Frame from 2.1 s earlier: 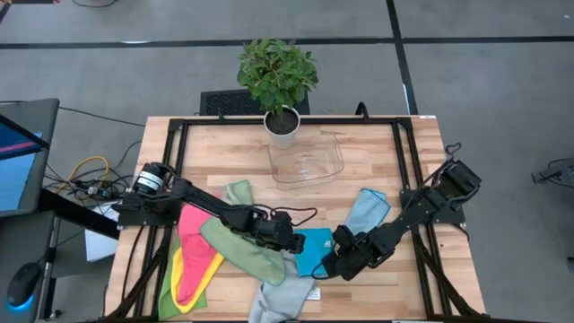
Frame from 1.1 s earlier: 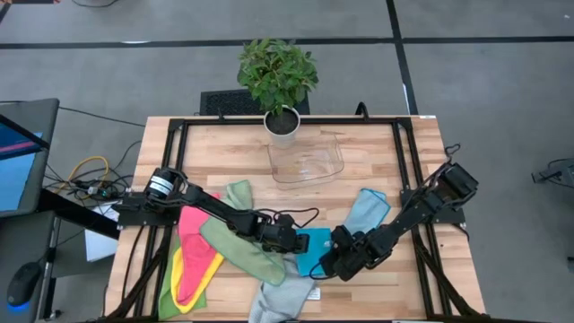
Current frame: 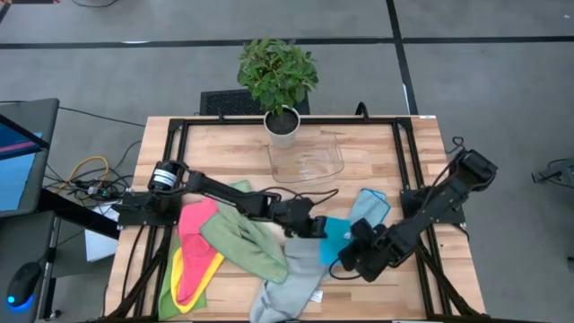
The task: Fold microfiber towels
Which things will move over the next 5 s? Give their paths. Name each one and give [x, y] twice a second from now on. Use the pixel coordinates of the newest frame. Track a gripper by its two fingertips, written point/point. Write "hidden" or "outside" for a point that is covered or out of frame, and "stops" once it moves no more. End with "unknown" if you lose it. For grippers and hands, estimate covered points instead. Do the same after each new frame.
bright blue folded towel: [337, 240] [353, 218] [366, 220] stops
robot's left gripper: [327, 237]/[327, 237] [342, 212]/[342, 212] [356, 214]/[356, 214] [350, 207]/[350, 207] [351, 205]/[351, 205] [349, 205]/[349, 205] [350, 204]/[351, 205] [348, 209]/[355, 212] [344, 210]/[353, 213] [347, 207]/[357, 211] [349, 211]/[359, 218]
robot's right gripper: [350, 245]/[350, 245] [370, 226]/[370, 226] [383, 230]/[383, 229] [376, 232]/[377, 232] [380, 229]/[381, 228] [379, 230]/[381, 229] [382, 231]/[387, 230] [380, 225]/[390, 222] [369, 225]/[378, 223] [376, 233]/[385, 231] [377, 213]/[386, 211]

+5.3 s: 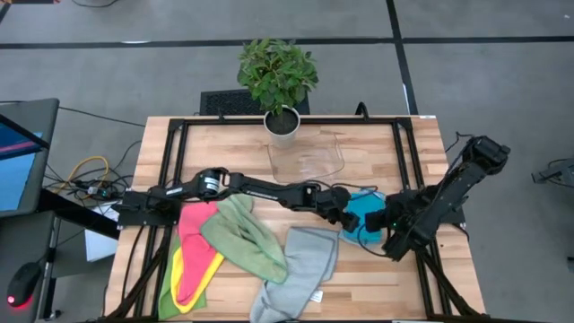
robot's left gripper: [349, 220]/[359, 226] [348, 220]/[357, 225] [310, 236]/[315, 250] [250, 284]/[257, 303] [237, 320]/outside [262, 293]/[267, 308] [265, 268]/[266, 286] [237, 271]/[242, 282] [226, 227]/[232, 230] [224, 215]/[228, 217] [223, 212]/[228, 215]
robot's right gripper: [378, 211]/[384, 210] [381, 216]/[388, 215] [362, 239]/[372, 235] [322, 250]/[327, 241] [333, 250]/[338, 238] [330, 241]/[336, 231] [334, 253]/[339, 242] [304, 246]/[310, 237] [267, 234]/[272, 222] [250, 234]/[254, 223] [254, 228]/[257, 221]

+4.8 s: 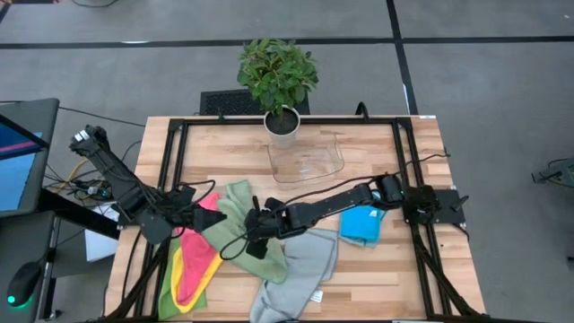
pale green towel: [244, 236] [248, 236] [269, 240] [284, 247] [283, 247] [282, 247] [282, 247] [282, 249] stops
robot's left gripper: [224, 213]/[228, 216] [223, 210]/[228, 213] [235, 221]/[242, 226] [278, 215]/[281, 221] [256, 212]/[262, 222] [241, 251]/[241, 267] [233, 255]/[235, 271] [233, 256]/[234, 271] [234, 257]/[231, 274] [236, 250]/[231, 265] [235, 256]/[235, 257]
robot's right gripper: [251, 232]/[256, 221] [267, 232]/[267, 231] [330, 269]/[331, 268] [342, 286]/[351, 274] [343, 271]/[350, 260] [301, 293]/[302, 279] [289, 291]/[290, 278] [295, 286]/[295, 286] [306, 304]/[306, 304] [308, 306]/[308, 306] [312, 311]/[312, 310]

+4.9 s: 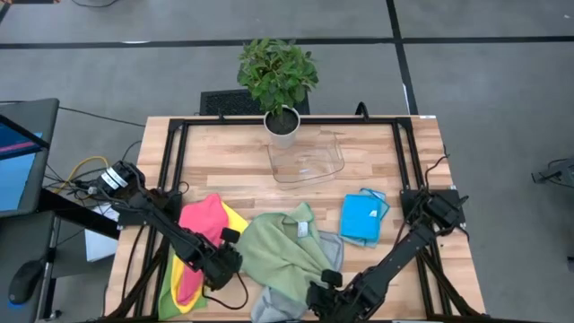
pale green towel: [284, 251] [286, 253] [285, 231] [293, 198] [292, 191] [287, 193] [283, 196] [285, 195] [289, 193] [292, 190] [290, 197]
robot's left gripper: [237, 254]/[236, 257] [235, 259]/[235, 259] [238, 212]/[238, 212] [236, 171]/[236, 171] [243, 177]/[243, 177] [237, 147]/[237, 147] [241, 183]/[241, 183] [244, 163]/[244, 163] [248, 176]/[248, 176] [251, 181]/[251, 181] [256, 189]/[256, 189]
robot's right gripper: [310, 309]/[310, 309] [317, 299]/[318, 299] [340, 218]/[340, 218] [345, 176]/[345, 176] [337, 176]/[337, 176] [345, 156]/[345, 156] [343, 163]/[343, 163] [337, 168]/[337, 168] [339, 189]/[339, 189] [337, 198]/[337, 198] [337, 199]/[337, 199]

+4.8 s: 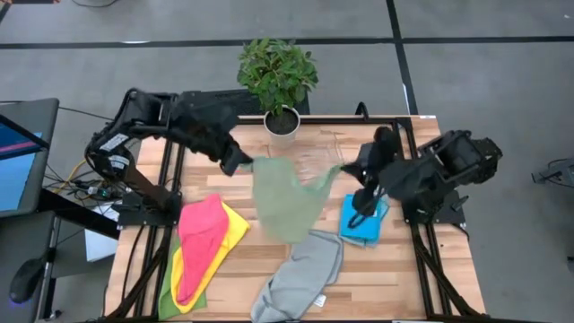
pale green towel: [288, 199] [293, 193] [292, 184] [293, 196] [300, 178] [302, 232] [304, 265] stops
robot's left gripper: [253, 165]/[253, 165] [254, 176]/[254, 176] [255, 172]/[255, 172] [249, 153]/[249, 153] [249, 179]/[249, 179] [229, 290]/[229, 290] [237, 295]/[237, 295] [278, 234]/[278, 234] [286, 242]/[286, 242] stops
robot's right gripper: [341, 172]/[341, 171] [336, 187]/[336, 187] [335, 189]/[335, 189] [342, 163]/[343, 163] [341, 195]/[341, 194] [353, 296]/[353, 295] [349, 305]/[349, 303] [348, 280]/[353, 265] [318, 238]/[322, 225] [303, 230]/[306, 220] [302, 231]/[304, 225]

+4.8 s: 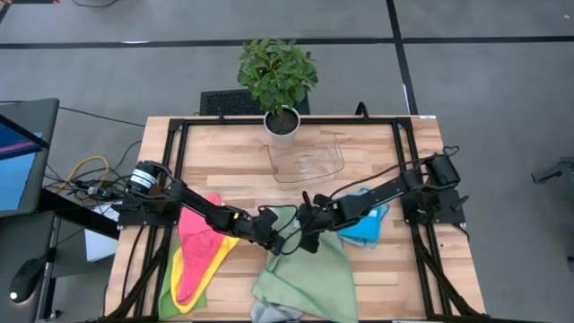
robot's right gripper: [301, 231]/[304, 221] [306, 230]/[307, 229] [311, 226]/[312, 222] [313, 228]/[314, 225] [308, 233]/[310, 225] [315, 227]/[315, 227] [338, 214]/[338, 213] [354, 211]/[356, 208] [336, 217]/[341, 207] [334, 228]/[339, 219] [334, 230]/[338, 222]

